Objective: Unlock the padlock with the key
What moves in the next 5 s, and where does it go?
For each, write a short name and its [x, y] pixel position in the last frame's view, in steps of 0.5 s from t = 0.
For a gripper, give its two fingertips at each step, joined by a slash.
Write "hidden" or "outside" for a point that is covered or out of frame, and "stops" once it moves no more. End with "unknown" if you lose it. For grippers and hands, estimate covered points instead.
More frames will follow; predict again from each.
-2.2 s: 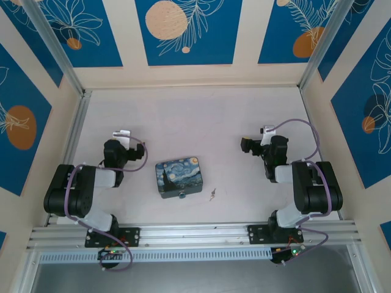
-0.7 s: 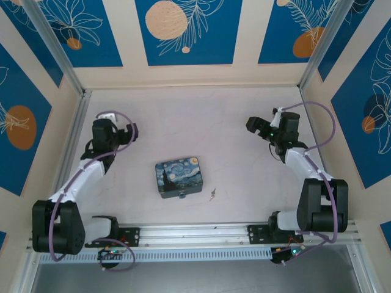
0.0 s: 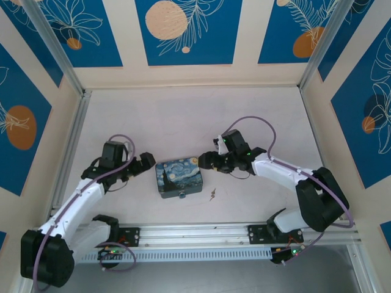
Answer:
Starry Night tin box: [179, 177] [184, 171] [188, 165] [192, 161] [196, 156] [200, 151] stops
small blue padlock: [182, 195] [186, 189] [190, 182] [193, 177] [197, 172] [200, 167] [200, 167] hidden hidden hidden hidden
robot's left gripper: [136, 171]/[153, 161] [154, 180]/[171, 172] [168, 167]/[185, 159] [178, 152]/[195, 145] [177, 144]/[195, 140] [166, 155]/[183, 148] [169, 158]/[184, 148] [168, 157]/[183, 148] [166, 159]/[181, 149] stops
robot's right gripper: [199, 164]/[212, 166] [197, 168]/[204, 170] [205, 155]/[208, 157] [212, 141]/[218, 144] [214, 139]/[230, 147] [216, 182]/[229, 187] [213, 191]/[223, 195] [209, 191]/[217, 193] [207, 192]/[214, 194] [212, 193]/[218, 196] [216, 192]/[216, 192]

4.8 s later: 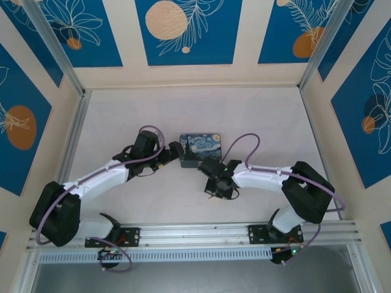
small keys on a ring: [213, 195] [218, 185] [218, 172] [214, 155] [209, 139] [207, 133] [206, 134] [208, 134] [212, 132] stops
robot's left gripper: [166, 160]/[182, 151] [166, 160]/[182, 150] [179, 150]/[192, 139] [195, 139]/[200, 131] [201, 138]/[204, 132] [205, 134]/[206, 131] [205, 133]/[205, 133] [206, 130]/[206, 130] [211, 127]/[211, 127] stops
robot's right gripper: [216, 193]/[216, 193] [222, 190]/[222, 190] [222, 154]/[222, 155] [214, 135]/[214, 135] [211, 130]/[211, 130] [211, 132]/[211, 133] [211, 132]/[211, 133] [225, 123]/[230, 133] [222, 126]/[225, 130] [215, 129]/[218, 132] [213, 132]/[213, 132]

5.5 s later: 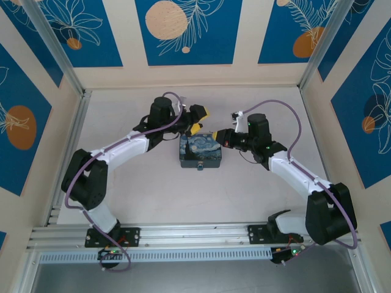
small keys on a ring: [211, 133] [205, 133] [205, 133] [205, 134] [205, 134] [206, 133] [203, 130] [199, 127] [195, 123] [195, 118] [194, 117]
robot's left gripper: [202, 125]/[209, 114] [200, 134]/[205, 123] [203, 136]/[206, 128] [204, 137]/[207, 131] [206, 134]/[206, 132] [207, 132]/[207, 132] [203, 128]/[203, 128] [198, 123]/[198, 123] [191, 115]/[191, 115] stops
robot's right gripper: [214, 136]/[214, 136] [209, 135]/[209, 135] [209, 134]/[210, 134] [209, 135]/[209, 135] [208, 136]/[209, 136] [207, 137]/[216, 134] [225, 126]/[243, 130] [223, 123]/[227, 130] [208, 115]/[209, 120] [199, 112]/[199, 116] [195, 112]/[195, 116]

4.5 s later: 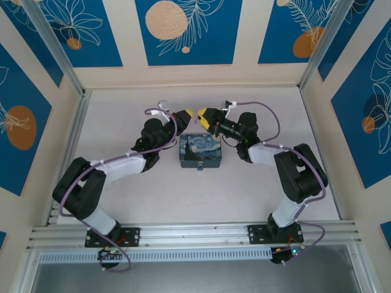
small keys on a ring: [195, 118] [194, 117] [194, 117] [194, 118] [195, 120] [195, 122] [196, 124] [201, 142] [207, 163] [208, 162] [209, 161]
robot's left gripper: [191, 112]/[191, 112] [191, 112]/[191, 112] [191, 112]/[191, 112] [191, 112]/[191, 112] [191, 112]/[191, 112] [190, 112]/[190, 112] [188, 119]/[192, 114] [177, 136]/[190, 126] [182, 168]/[197, 161] [183, 167]/[198, 159] [181, 161]/[195, 153]
robot's right gripper: [199, 112]/[199, 116] [195, 112]/[195, 116] [194, 113]/[194, 116] [194, 114]/[194, 117] [194, 115]/[194, 117] [194, 116]/[194, 116] [196, 120]/[196, 120] [206, 137]/[207, 137] [211, 163]/[211, 163] [214, 164]/[214, 164] [214, 161]/[214, 161]

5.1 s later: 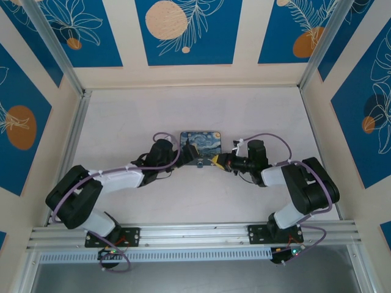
Starry Night tin box: [200, 148] [200, 145] [200, 145] [200, 145] [203, 143] stops
small keys on a ring: [210, 161] [209, 155] [211, 152] [208, 144] stops
robot's left gripper: [181, 160]/[195, 151] [180, 154]/[194, 146] [174, 155]/[189, 147] [187, 165]/[202, 162] [194, 161]/[207, 162] [197, 160]/[209, 165] [202, 158]/[214, 162] [205, 158]/[216, 160] [203, 157]/[215, 158] [207, 159]/[217, 158] [206, 158]/[213, 154]
robot's right gripper: [214, 159]/[214, 160] [213, 155]/[213, 156] [214, 150]/[214, 150] [212, 143]/[212, 143] stops

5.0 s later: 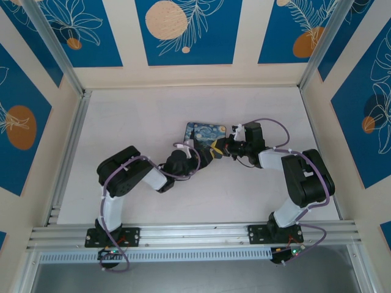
robot's left gripper: [206, 158]/[213, 154] [205, 159]/[213, 154] [198, 157]/[211, 153] [197, 156]/[212, 154] [203, 154]/[217, 152] [208, 156]/[217, 151] [206, 156]/[213, 150] [205, 156]/[211, 150] stops

